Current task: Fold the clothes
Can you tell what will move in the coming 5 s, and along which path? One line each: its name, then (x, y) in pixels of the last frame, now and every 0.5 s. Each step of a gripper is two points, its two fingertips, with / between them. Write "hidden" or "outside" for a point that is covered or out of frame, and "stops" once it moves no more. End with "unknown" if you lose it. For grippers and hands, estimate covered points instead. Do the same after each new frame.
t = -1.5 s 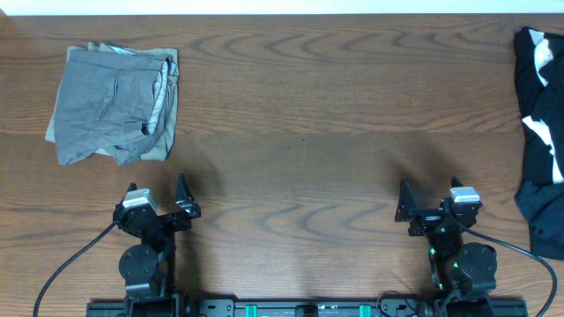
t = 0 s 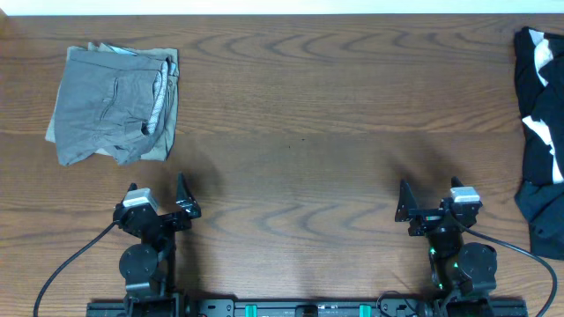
dark navy t-shirt: (550, 154) (550, 154) (550, 154) (550, 154) (550, 154) (550, 154) (550, 154) (543, 144) (527, 118) (428, 110) (355, 109)
robot's left gripper: (137, 185)/(181, 175) (162, 179)/(203, 177) (169, 166)/(210, 163) (180, 167)/(216, 152) (174, 140)/(212, 129) (176, 146)/(213, 134) (176, 147)/(213, 135) (176, 148)/(213, 136) (176, 149)/(213, 137) (174, 155)/(213, 147) (173, 156)/(213, 149)
robot's right gripper: (404, 180)/(451, 179) (404, 174)/(447, 169) (408, 140)/(454, 143) (387, 105)/(429, 113) (502, 48)/(538, 69) outside outside outside (548, 39)/(548, 39) (375, 46)/(375, 46) (292, 105)/(306, 95)

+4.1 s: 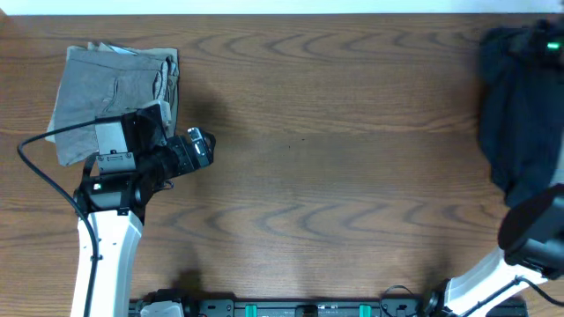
dark navy t-shirt: (523, 113) (404, 109) (354, 110) (350, 114) (345, 117) (350, 121) (362, 124) (370, 127) stops
robot's left gripper: (176, 151)/(214, 139) (173, 156)/(213, 147) (173, 156)/(213, 149) (195, 153)/(234, 150) (195, 152)/(234, 149) (194, 152)/(234, 149) (194, 147)/(233, 145) (200, 146)/(239, 145) (229, 162)/(265, 165) (248, 175)/(272, 181) (251, 181)/(252, 182)
robot's right gripper: (513, 38)/(513, 38) (346, 58)/(346, 58) (296, 102)/(313, 91) (408, 81)/(434, 86) (435, 114)/(453, 124) (435, 119)/(435, 119) (465, 94)/(465, 94) (520, 63)/(520, 63) (524, 74)/(524, 74) stops

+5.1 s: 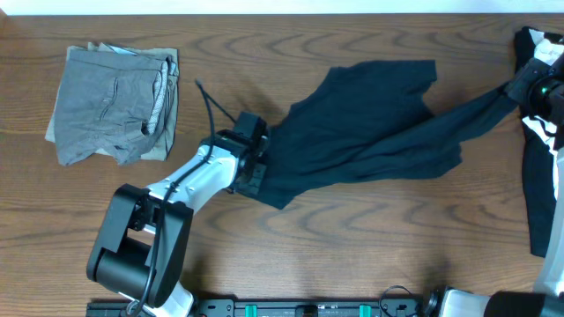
dark navy t-shirt: (368, 131) (359, 134) (351, 137) (351, 137) (351, 137) (351, 137) (353, 140) (360, 147) (365, 155) (362, 162) (359, 168)
robot's left gripper: (242, 182)/(243, 182) (222, 176)/(223, 176) (222, 174)/(223, 174) (223, 172)/(224, 172) (223, 171)/(224, 171) (223, 171)/(224, 171) (223, 171)/(224, 171) (221, 167)/(221, 167) (221, 186)/(222, 186) (223, 195)/(229, 196) (254, 137)/(266, 140)
robot's right gripper: (525, 78)/(525, 78) (489, 76)/(515, 89) (435, 140)/(453, 150) (384, 175)/(400, 182) (386, 174)/(401, 180) (391, 182)/(408, 189) (395, 180)/(405, 186) (431, 187)/(431, 187) (455, 211)/(455, 211) (453, 206)/(461, 208) (436, 151)/(450, 156)

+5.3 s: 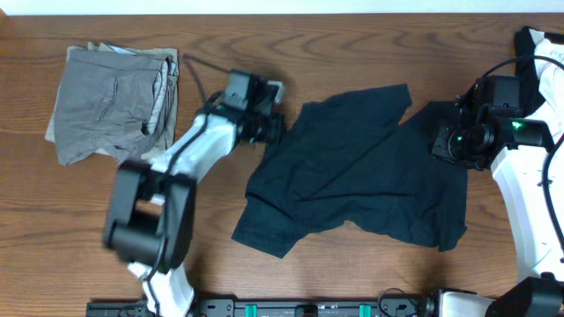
dark navy t-shirt: (358, 173) (358, 173) (320, 152) (304, 143) (304, 143) (308, 143) (316, 143) (329, 146) (337, 148) (335, 147) (330, 143)
robot's left gripper: (286, 126)/(289, 127) (302, 116)/(307, 118) (250, 97)/(251, 97) (227, 97)/(231, 96) (231, 99)/(235, 99) (231, 100)/(235, 100) (230, 101)/(235, 101) (224, 99)/(231, 99) (259, 68)/(261, 69) (282, 89)/(283, 90) (261, 74)/(262, 74)
robot's right gripper: (430, 145)/(443, 150) (429, 145)/(443, 150) (429, 141)/(444, 147) (419, 111)/(427, 114) (388, 92)/(391, 94) (394, 100)/(396, 101) (434, 110)/(436, 110) (464, 141)/(472, 143) (459, 92)/(472, 97) (443, 101)/(455, 106) (431, 109)/(444, 113)

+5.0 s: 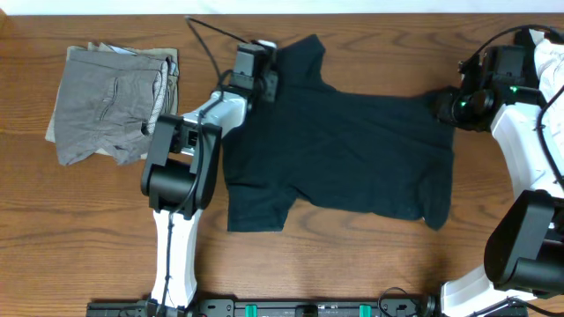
dark navy t-shirt: (330, 143) (310, 132) (310, 132) (310, 136) (308, 148) (307, 161) stops
robot's left gripper: (261, 74)/(262, 74) (238, 77)/(251, 78) (207, 99)/(231, 99) (208, 185)/(230, 182) (220, 199)/(222, 199) (210, 237)/(211, 236) (208, 237)/(213, 236) (204, 232)/(217, 230) (203, 232)/(218, 229) (204, 232)/(219, 229) (202, 216)/(221, 211)
robot's right gripper: (431, 109)/(444, 113) (412, 136)/(425, 140) (418, 175)/(423, 177) (419, 176)/(424, 179) (419, 179)/(424, 181) (427, 190)/(436, 195) (418, 189)/(436, 198) (436, 181)/(458, 194) (418, 223)/(442, 237) (427, 228)/(427, 228) (430, 207)/(430, 207)

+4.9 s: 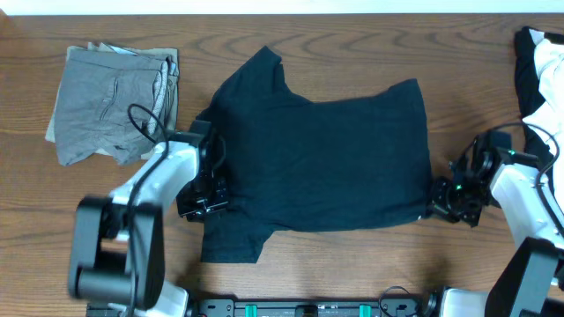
dark navy t-shirt: (307, 162) (307, 161) (307, 161) (307, 160) (306, 157) (301, 144) (301, 132) stops
robot's left gripper: (205, 220)/(220, 217) (193, 238)/(219, 229) (203, 257)/(224, 247) (216, 254)/(218, 253) (218, 252)/(219, 252) (221, 201)/(222, 201) (219, 155)/(220, 154) (217, 139)/(220, 139) (200, 170)/(227, 168) (206, 181)/(216, 180) (209, 176)/(210, 175)
robot's right gripper: (429, 213)/(429, 213) (430, 203)/(430, 203) (430, 201)/(430, 201) (430, 201)/(430, 201) (431, 201)/(431, 201) (434, 160)/(435, 160) (431, 123)/(431, 124) (409, 114)/(414, 120) (418, 143)/(431, 155) (417, 154)/(430, 164) (419, 157)/(432, 164)

